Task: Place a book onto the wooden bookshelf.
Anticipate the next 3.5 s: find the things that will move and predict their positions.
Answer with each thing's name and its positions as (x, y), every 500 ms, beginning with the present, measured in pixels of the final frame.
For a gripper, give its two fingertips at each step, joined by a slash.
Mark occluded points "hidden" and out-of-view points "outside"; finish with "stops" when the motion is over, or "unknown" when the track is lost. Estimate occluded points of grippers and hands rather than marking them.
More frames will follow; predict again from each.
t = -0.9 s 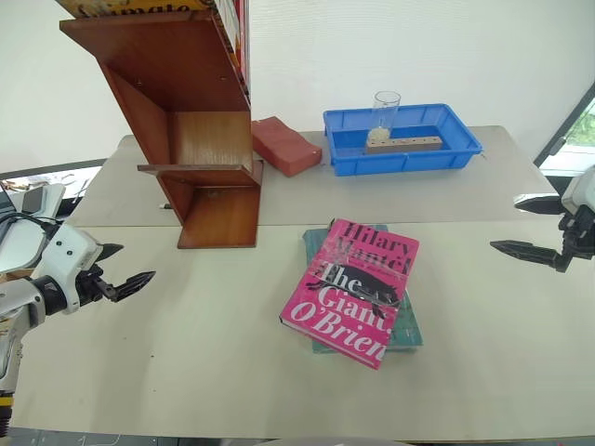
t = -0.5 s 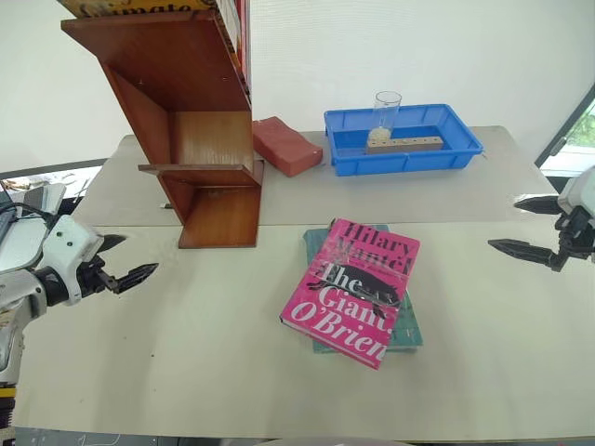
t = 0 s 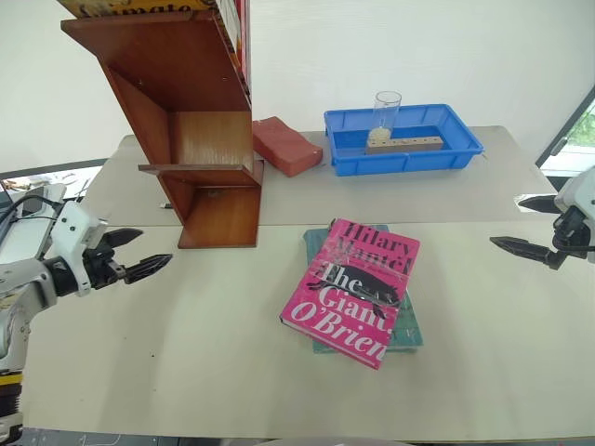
pink book: (351, 289) (351, 289) (344, 288) (336, 291) (350, 214) (306, 139) (239, 143) (230, 152)
left gripper: (173, 255)/(143, 231) (282, 271)/(267, 264) (316, 280)/(306, 284) (317, 279)/(307, 285) (330, 222)/(312, 213) (280, 132)/(273, 145) (214, 126)/(217, 151) (199, 122)/(200, 170)
right gripper: (489, 239)/(518, 203) (459, 252)/(461, 250) (399, 260)/(401, 259) (382, 261)/(384, 260) (430, 248)/(433, 246) (430, 177)/(432, 175) (396, 152)/(399, 149) (393, 155)/(396, 152)

